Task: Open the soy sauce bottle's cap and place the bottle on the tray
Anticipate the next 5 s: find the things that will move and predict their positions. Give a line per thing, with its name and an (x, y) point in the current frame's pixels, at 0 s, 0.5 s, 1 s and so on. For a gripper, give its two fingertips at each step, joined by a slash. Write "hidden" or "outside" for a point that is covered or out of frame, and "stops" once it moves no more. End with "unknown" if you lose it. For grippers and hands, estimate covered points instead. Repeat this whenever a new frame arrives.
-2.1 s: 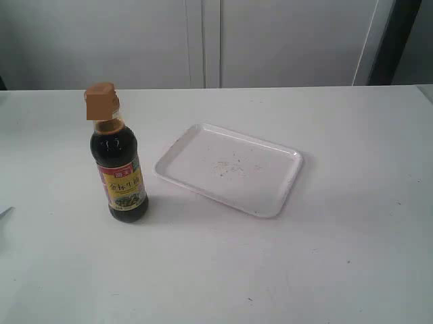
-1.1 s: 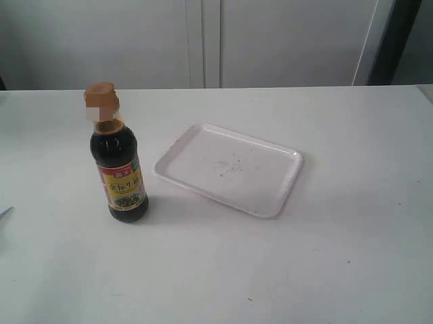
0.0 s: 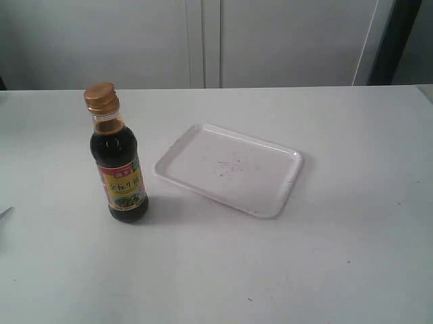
robot's left gripper: outside (16, 27)/(67, 41) (73, 50)/(123, 67) (101, 92)/(144, 106) (113, 124)/(152, 143) (115, 136)/(154, 156) (118, 151)/(152, 170) (126, 154)/(151, 171) stops

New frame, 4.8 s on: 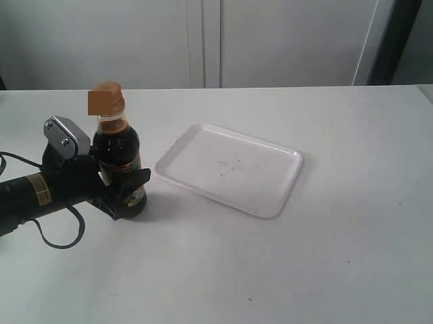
robot's right gripper: outside outside outside outside (265, 70)/(265, 70) (197, 92)/(198, 92) (151, 99)/(151, 99) (127, 98)/(127, 97) (120, 96)/(120, 96) (114, 92)/(114, 92) (93, 72)/(93, 72)

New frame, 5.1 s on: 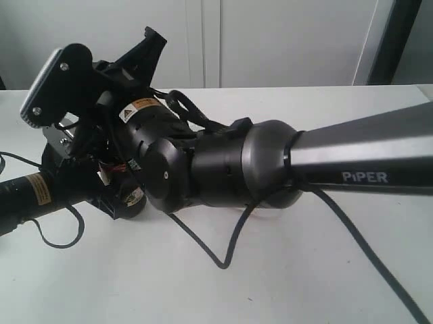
soy sauce bottle with orange flip cap: (118, 154) (118, 154) (118, 154) (118, 154) (118, 154) (118, 154) (117, 154) (112, 140) (105, 117) (158, 98) (196, 93)
robot's left gripper: (127, 154)/(152, 173) (127, 154)/(152, 173) (127, 154)/(152, 173) (127, 154)/(152, 173) (127, 154)/(152, 173) (127, 154)/(152, 173) (127, 154)/(152, 173) (123, 151)/(148, 170) (116, 121)/(144, 136) (172, 89)/(200, 106) (209, 96)/(236, 109)
robot's right gripper: (84, 64)/(85, 63) (79, 60)/(79, 60) (138, 65)/(138, 65) (207, 144)/(207, 144) (283, 133)/(283, 133) (343, 112)/(343, 112) (370, 97)/(370, 97) (371, 96)/(371, 96) (366, 104)/(366, 104) (364, 99)/(365, 99) (364, 92)/(364, 92)

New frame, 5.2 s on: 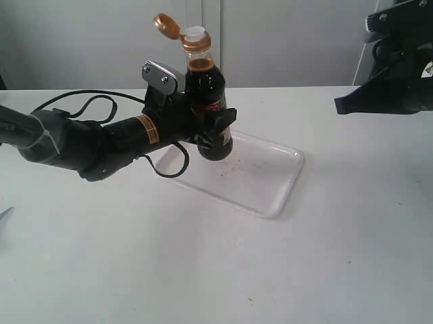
soy sauce bottle with orange flip cap: (206, 95) (223, 107) (228, 114) stops
robot's left gripper: (213, 99)/(239, 111) (228, 110)/(254, 122) (229, 117)/(255, 131) (228, 113)/(259, 130) (226, 85)/(266, 107) (219, 60)/(262, 84) (214, 43)/(259, 68) (209, 6)/(259, 31) outside (49, 17)/(52, 19) (19, 88)/(22, 90)
robot's right gripper: (364, 92)/(364, 92) (364, 91)/(364, 91) (364, 91)/(364, 91) (364, 92)/(364, 92) (364, 93)/(364, 93) (364, 93)/(364, 93) (364, 94)/(364, 94) (364, 94)/(364, 94) (364, 92)/(364, 92) (364, 92)/(364, 92) (372, 123)/(372, 123)

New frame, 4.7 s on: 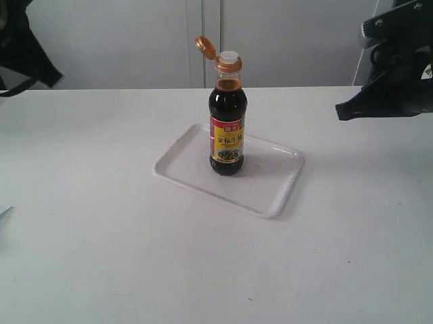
robot's left gripper: (16, 45)/(19, 47) (4, 96)/(7, 97) outside outside outside outside outside outside outside outside outside
robot's right gripper: (364, 95)/(364, 95) (388, 142)/(388, 142) (425, 137)/(425, 137) outside outside outside outside stops

